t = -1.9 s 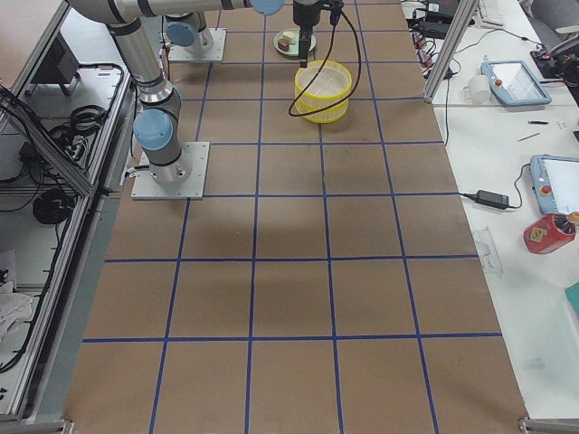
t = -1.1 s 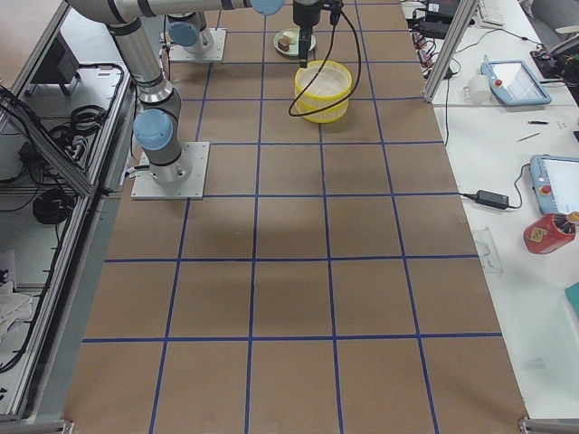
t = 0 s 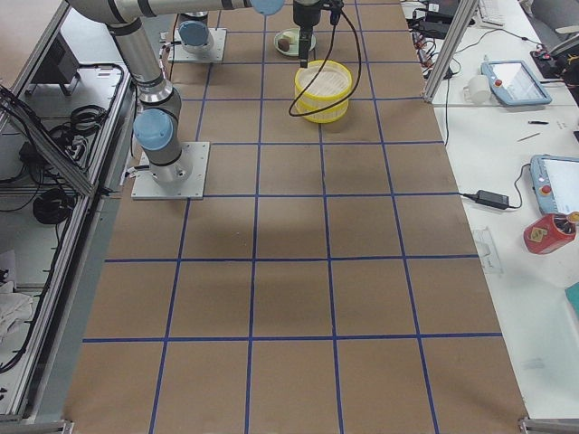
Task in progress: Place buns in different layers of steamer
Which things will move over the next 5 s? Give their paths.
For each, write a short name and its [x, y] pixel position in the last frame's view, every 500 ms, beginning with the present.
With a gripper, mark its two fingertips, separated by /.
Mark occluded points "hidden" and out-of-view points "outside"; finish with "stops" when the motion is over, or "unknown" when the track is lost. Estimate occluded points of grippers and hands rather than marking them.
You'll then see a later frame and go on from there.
robot's left gripper: [303, 11]/[298, 20] [301, 21]/[294, 29] [299, 24]/[291, 32] [296, 28]/[288, 35] [295, 30]/[288, 37] [294, 32]/[288, 38] [293, 33]/[288, 39] [291, 35]/[286, 40] [289, 37]/[286, 40] [293, 33]/[292, 34] [304, 18]/[303, 19]
robot's right gripper: [307, 50]/[304, 67] [307, 51]/[304, 67] [307, 51]/[304, 68] [307, 51]/[304, 68] [307, 51]/[304, 68] [309, 52]/[305, 69] [324, 65]/[321, 80] [325, 81]/[323, 96] [323, 94]/[321, 108] [323, 100]/[322, 108] [323, 102]/[322, 105]

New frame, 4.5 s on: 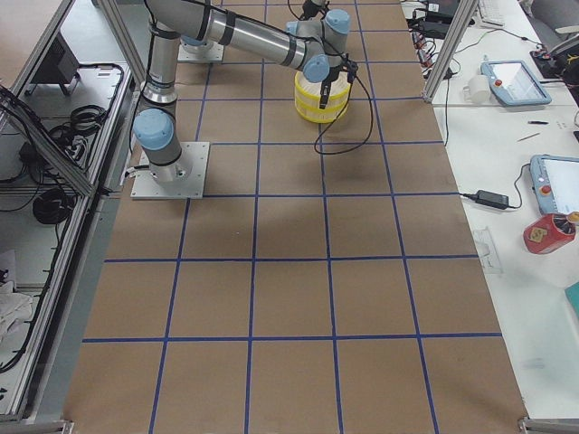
robot's left gripper: [293, 34]/[292, 35] [304, 19]/[303, 20] [309, 13]/[308, 14] [311, 15]/[310, 16] [313, 20]/[313, 21] [323, 36]/[323, 37] [329, 65]/[329, 65] [326, 82]/[326, 83] [329, 78]/[328, 81] [332, 71]/[330, 77] [329, 51]/[326, 60]
robot's right gripper: [323, 100]/[322, 108] [323, 102]/[322, 106] [324, 102]/[324, 103] [325, 93]/[325, 94] [324, 90]/[324, 91] [320, 96]/[320, 98] [315, 101]/[315, 103] stops

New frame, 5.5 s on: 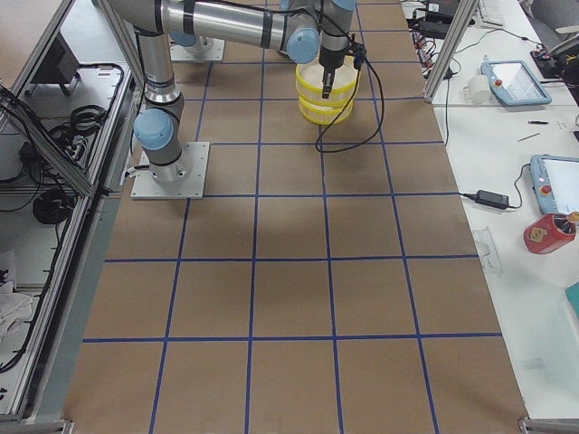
robot's left gripper: [321, 31]/[315, 39] [307, 28]/[298, 34] [296, 31]/[286, 37] [289, 37]/[280, 41] [285, 39]/[277, 44] [284, 42]/[278, 45] [282, 43]/[281, 44] [294, 33]/[293, 34] [309, 20]/[308, 21] [317, 22]/[317, 23] [321, 31]/[321, 32]

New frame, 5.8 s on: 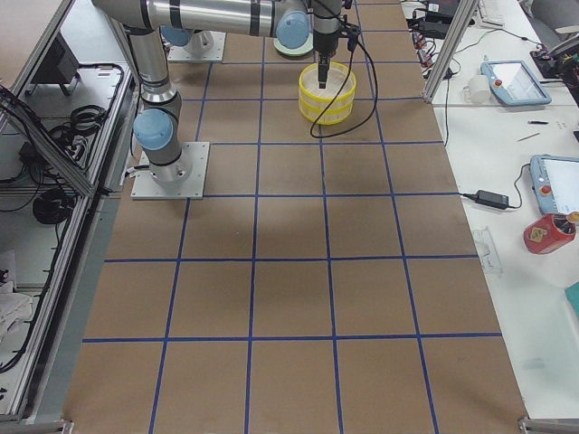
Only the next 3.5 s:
brown bun: hidden [333, 69] [341, 76] stops
robot's left gripper: [326, 51]/[326, 51] [331, 65]/[331, 66] [332, 63]/[333, 66] [332, 58]/[334, 62] [325, 36]/[324, 45] [307, 7]/[305, 18] outside/[295, 7] outside/[293, 4]
robot's right gripper: [325, 70]/[323, 87] [315, 65]/[312, 82] [309, 63]/[307, 80] [309, 63]/[308, 81] [311, 68]/[310, 85] [314, 69]/[313, 86] stops

